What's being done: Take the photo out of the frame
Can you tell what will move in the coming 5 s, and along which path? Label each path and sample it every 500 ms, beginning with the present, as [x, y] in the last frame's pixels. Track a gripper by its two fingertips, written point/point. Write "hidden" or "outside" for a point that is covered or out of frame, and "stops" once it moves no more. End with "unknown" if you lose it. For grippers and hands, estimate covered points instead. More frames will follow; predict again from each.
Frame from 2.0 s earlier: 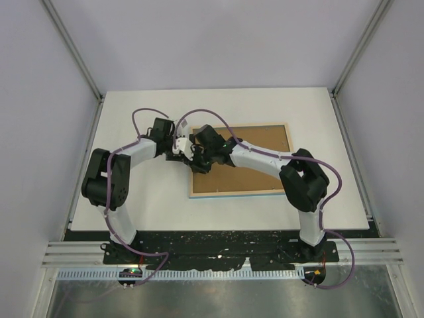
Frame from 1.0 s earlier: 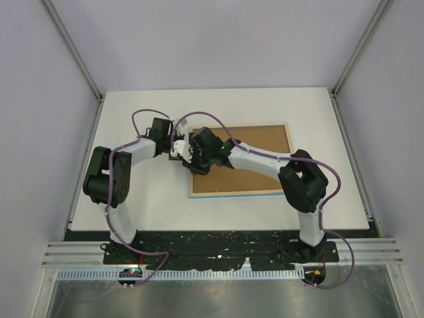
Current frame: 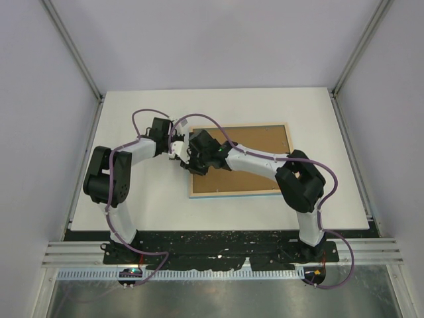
robot's left gripper: [188, 159]/[202, 158] [188, 159]/[202, 158] [188, 159]/[202, 158] [188, 159]/[202, 158] [188, 158]/[202, 158] [186, 158]/[200, 157] [189, 157]/[197, 156] [190, 157]/[193, 157] stops

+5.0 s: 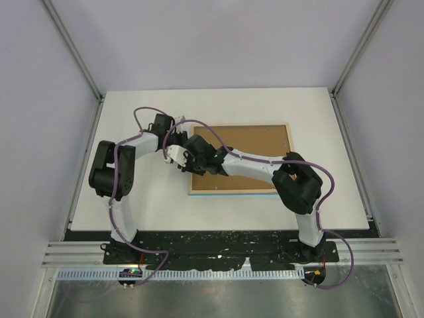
robot's right gripper: [192, 168]/[193, 165] [192, 168]/[193, 164] [192, 168]/[192, 165] [192, 168]/[193, 164] [192, 165]/[193, 162] [192, 165]/[193, 162] [192, 165]/[193, 162] [205, 156]/[205, 152] [248, 172]/[249, 168] stops

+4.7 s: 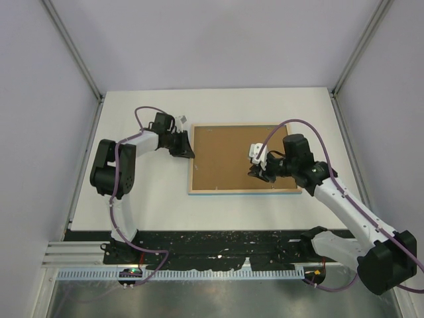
small thin screwdriver: [252, 174] [252, 172] [253, 170] [253, 168] [253, 168] [253, 168] [253, 169] [253, 169] [255, 166] [258, 161] [266, 153]
robot's left gripper: [191, 157]/[194, 156] [188, 159]/[194, 158] [181, 155]/[193, 155] [180, 165]/[192, 168] [179, 174]/[190, 177] [183, 176]/[193, 179] [186, 178]/[193, 180] [188, 178]/[193, 180] [180, 157]/[185, 158] [187, 155]/[193, 158] [208, 178]/[212, 184]
robot's right gripper: [249, 173]/[249, 169] [248, 173]/[249, 169] [250, 170]/[251, 166] [250, 168]/[251, 164] [250, 168]/[251, 164] [250, 168]/[251, 164] [250, 169]/[251, 165] [250, 169]/[251, 165] [250, 169]/[251, 165] [251, 167]/[252, 163] [266, 149]/[268, 146]

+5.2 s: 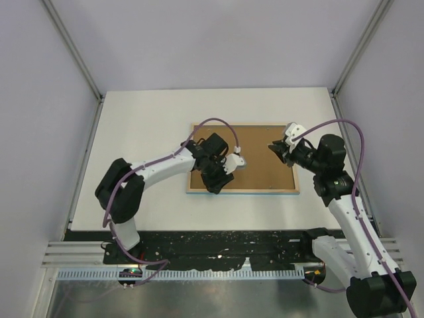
wooden picture frame with brown backing: [241, 158] [241, 158] [241, 158] [228, 153] [212, 146] [201, 142] [201, 142] [201, 142] [201, 145] [200, 150] [199, 155]
small thin screwdriver: [272, 147] [272, 147] [272, 147] [272, 147] [272, 147] [275, 144] [285, 136] [291, 131] stops
robot's left gripper: [215, 184]/[218, 192] [221, 184]/[224, 193] [221, 185]/[223, 193] [214, 188]/[215, 192] [190, 177]/[191, 180] [184, 163]/[188, 173] [222, 146]/[230, 155] [240, 150]/[251, 157] [249, 160]/[261, 167] [252, 168]/[262, 175] [239, 191]/[243, 198]
robot's right gripper: [270, 145]/[272, 142] [270, 146]/[273, 143] [270, 147]/[272, 143] [270, 147]/[272, 143] [270, 147]/[272, 143] [270, 147]/[272, 143] [281, 136]/[285, 134] [292, 128]/[296, 126] stops

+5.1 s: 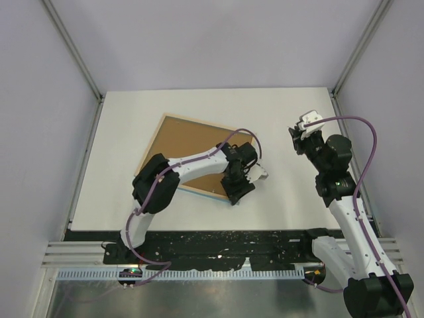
small thin screwdriver: [292, 131] [272, 134] [264, 132] [260, 135] stops
robot's left gripper: [230, 196]/[234, 204] [203, 143]/[212, 153] [146, 140]/[159, 142] [137, 155]/[148, 156] [138, 160]/[146, 161] [140, 156]/[148, 157] [142, 155]/[150, 156] [150, 146]/[158, 147] [148, 136]/[157, 136] [138, 136]/[147, 137] [140, 137]/[156, 139]
robot's right gripper: [291, 129]/[295, 126] [264, 131]/[266, 128] [259, 128]/[261, 125] [256, 135]/[258, 132] stops

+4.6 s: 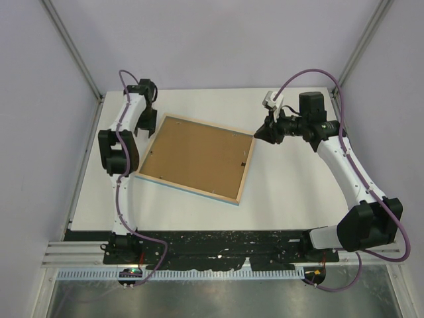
wooden picture frame with brown backing: [199, 156] [199, 156] [199, 156] [202, 157] [205, 157] [207, 157] [207, 157] [207, 157] [208, 158] [211, 161] [218, 167]
small thin screwdriver: [258, 135] [257, 135] [257, 135] [257, 134] [257, 134] [262, 130] [277, 120] [292, 111] stops
robot's left gripper: [137, 135]/[149, 137] [143, 138]/[160, 139] [148, 140]/[164, 139] [156, 135]/[169, 139] [168, 131]/[178, 140] [189, 130]/[197, 143] [223, 144]/[230, 159] [243, 160]/[248, 177] [243, 161]/[248, 177] [251, 169]/[253, 186] [251, 164]/[258, 182]
robot's right gripper: [255, 135]/[256, 132] [255, 135]/[256, 132] [255, 135]/[256, 132] [254, 134]/[256, 131] [254, 134]/[256, 131] [255, 134]/[256, 131] [281, 115]/[284, 113] [291, 109]/[294, 107] stops

